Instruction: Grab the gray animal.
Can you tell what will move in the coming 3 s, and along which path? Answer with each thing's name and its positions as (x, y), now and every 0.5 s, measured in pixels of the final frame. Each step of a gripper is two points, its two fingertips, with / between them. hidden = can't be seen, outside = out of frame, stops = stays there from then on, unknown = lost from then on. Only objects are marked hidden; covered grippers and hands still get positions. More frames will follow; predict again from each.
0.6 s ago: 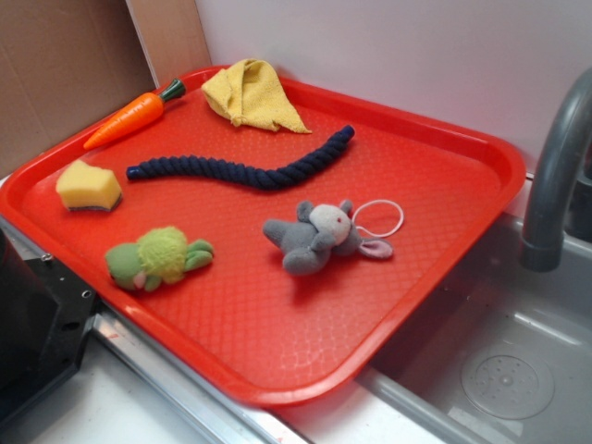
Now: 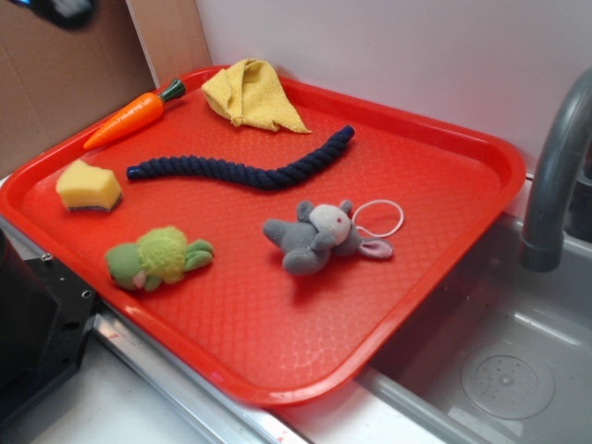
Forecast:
gray plush bunny: (320, 237) (320, 237) (320, 237) (305, 235) (253, 183) (157, 63) (88, 7)
robot's right gripper: outside/(73, 9) (207, 82)/(247, 97) (295, 169)/(340, 196) (309, 211)/(341, 247) (261, 179)/(285, 206) (142, 34)/(170, 44) outside

